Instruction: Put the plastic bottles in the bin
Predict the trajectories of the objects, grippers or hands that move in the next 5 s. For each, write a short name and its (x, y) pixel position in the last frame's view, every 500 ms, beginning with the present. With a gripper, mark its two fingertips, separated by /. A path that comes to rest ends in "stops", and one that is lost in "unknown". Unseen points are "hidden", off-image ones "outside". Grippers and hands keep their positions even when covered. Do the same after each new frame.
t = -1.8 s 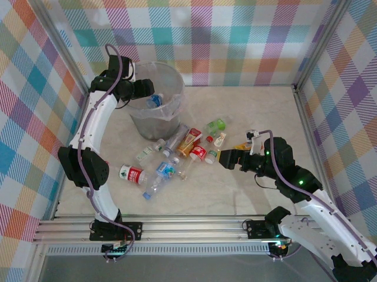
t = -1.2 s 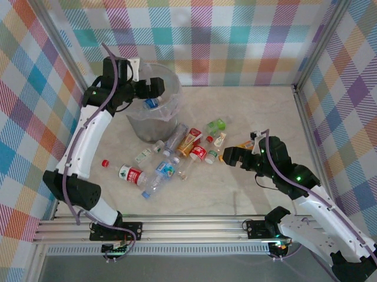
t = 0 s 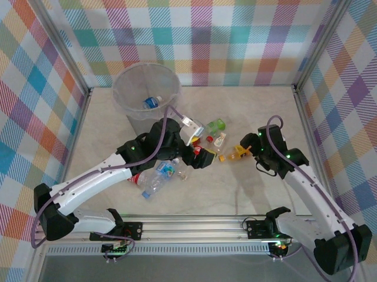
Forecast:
orange juice bottle: (240, 150) (240, 150) (240, 150) (242, 152) (243, 152) (241, 152) (235, 156) (232, 156) (230, 156) stops
robot's left gripper: (198, 139)/(214, 154) (197, 137)/(214, 153) (197, 138)/(214, 153) (199, 139)/(215, 155) (206, 144)/(222, 159) (213, 156)/(228, 165) (219, 160)/(233, 167) (223, 163)/(236, 167) (224, 164)/(235, 167) (224, 165)/(233, 167) (223, 165)/(231, 167)
robot's right gripper: (246, 142)/(261, 156) (248, 142)/(258, 155) (245, 143)/(253, 156) (244, 145)/(251, 156) (245, 143)/(252, 152) (240, 143)/(247, 151) (233, 146)/(239, 155) (229, 149)/(235, 157) (228, 148)/(235, 156) (228, 148)/(235, 157) (228, 145)/(238, 159)

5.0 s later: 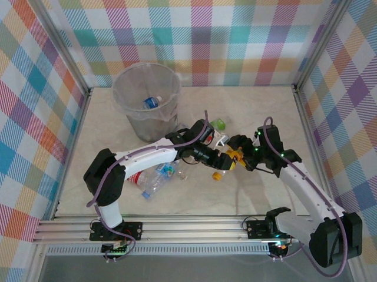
orange juice bottle: (229, 156) (226, 153) (218, 137) (196, 103) (148, 83) (155, 92) (157, 102) (157, 101) stops
robot's left gripper: (223, 165)/(231, 167) (222, 163)/(230, 165) (217, 147)/(226, 149) (188, 110)/(200, 110) (145, 93)/(158, 90) (148, 99)/(161, 95) (144, 99)/(160, 94) (134, 92)/(154, 86) (150, 115)/(169, 117) (182, 134)/(196, 143) (177, 134)/(194, 145)
robot's right gripper: (228, 145)/(238, 159) (235, 142)/(246, 157) (235, 143)/(248, 154) (233, 145)/(245, 153) (232, 145)/(243, 153) (231, 144)/(243, 154) (229, 143)/(241, 153) (225, 143)/(237, 153) (221, 143)/(235, 153) (221, 139)/(235, 150) (211, 130)/(225, 138)

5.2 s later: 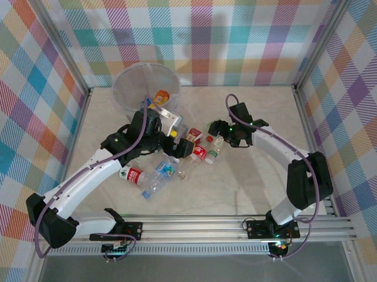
clear bottle with white and green label: (216, 147) (216, 147) (216, 147) (217, 148) (219, 148) (218, 147) (213, 145) (203, 145) (200, 144) (197, 144) (194, 144)
robot's left gripper: (177, 135)/(193, 145) (180, 137)/(196, 148) (180, 137)/(197, 148) (182, 139)/(198, 150) (183, 139)/(198, 151) (185, 142)/(201, 153) (188, 143)/(204, 151) (192, 145)/(207, 152) (194, 145)/(205, 149) (193, 144)/(202, 147) (194, 144)/(202, 147)
robot's right gripper: (212, 131)/(226, 139) (215, 135)/(227, 142) (215, 134)/(227, 141) (216, 134)/(228, 140) (217, 135)/(227, 140) (220, 130)/(230, 135) (214, 126)/(222, 131) (201, 125)/(207, 130) (196, 126)/(202, 131) (193, 125)/(200, 130) (197, 128)/(208, 134)

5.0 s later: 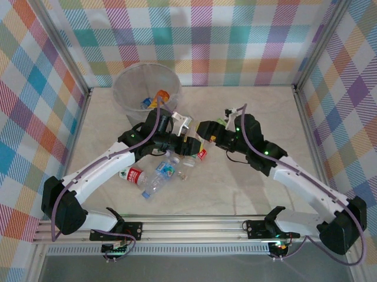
clear bottle with white and green label: (194, 144) (181, 125) (168, 107) (155, 88) (153, 92) (151, 95) (151, 100) (151, 106) (151, 106) (151, 106) hidden
robot's left gripper: (194, 144)/(202, 147) (191, 142)/(200, 145) (168, 106)/(180, 110) (149, 87)/(162, 88) (142, 85)/(155, 86) (142, 98)/(156, 99) (136, 103)/(158, 104) (137, 97)/(159, 97) (140, 86)/(161, 87) (158, 83)/(173, 85) (182, 99)/(196, 104)
robot's right gripper: (197, 128)/(208, 134) (210, 145)/(225, 143) (215, 152)/(230, 145) (214, 152)/(229, 145) (214, 152)/(229, 145) (213, 153)/(228, 148) (210, 152)/(226, 149) (208, 149)/(224, 147) (194, 155)/(210, 152) (176, 174)/(191, 166) (151, 185)/(163, 174)

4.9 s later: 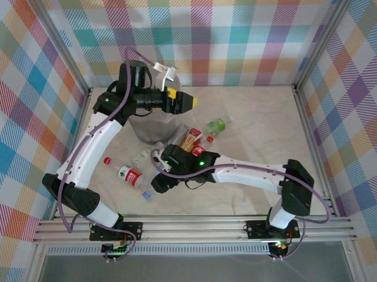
Coca-Cola bottle with red cap: (196, 159) (196, 159) (196, 159) (196, 159) (196, 159) (197, 159) (200, 159) (221, 163) (231, 159) (227, 146) (225, 140)
robot's left gripper: (181, 95)/(195, 101) (184, 100)/(198, 106) (186, 102)/(200, 108) (188, 103)/(202, 109) (189, 104)/(203, 110) (190, 104)/(203, 111) (195, 108)/(209, 115) (207, 118)/(220, 126) (213, 126)/(226, 130) (220, 133)/(232, 135) (224, 137)/(234, 138)
robot's right gripper: (155, 184)/(168, 174) (145, 181)/(158, 171) (169, 169)/(187, 166) (187, 161)/(203, 165) (184, 157)/(199, 163) (185, 161)/(199, 167) (192, 165)/(205, 171) (215, 175)/(224, 178) (224, 170)/(233, 171) (217, 157)/(226, 158) (216, 151)/(225, 152)

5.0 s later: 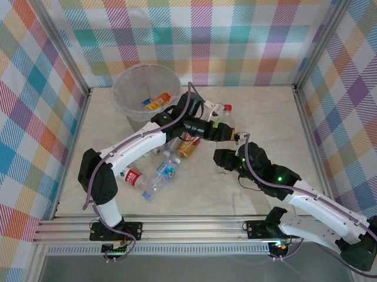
Coca-Cola bottle with red cap: (225, 140) (226, 140) (204, 115) (183, 89) (163, 70) (153, 74) (147, 80) (149, 88) (150, 92) stops
robot's left gripper: (224, 137)/(234, 138) (226, 137)/(232, 137) (219, 132)/(226, 133) (199, 96)/(210, 101) (150, 64)/(165, 68) (138, 67)/(152, 69) (140, 85)/(153, 87) (137, 91)/(152, 93) (132, 85)/(155, 86) (144, 86)/(164, 88) (178, 114)/(191, 121)
robot's right gripper: (216, 151)/(225, 152) (212, 151)/(226, 152) (212, 161)/(229, 158) (215, 163)/(230, 155) (208, 163)/(223, 155) (207, 164)/(222, 157) (207, 164)/(222, 158) (208, 166)/(222, 161) (208, 164)/(223, 160) (212, 165)/(228, 162) (223, 162)/(243, 164)

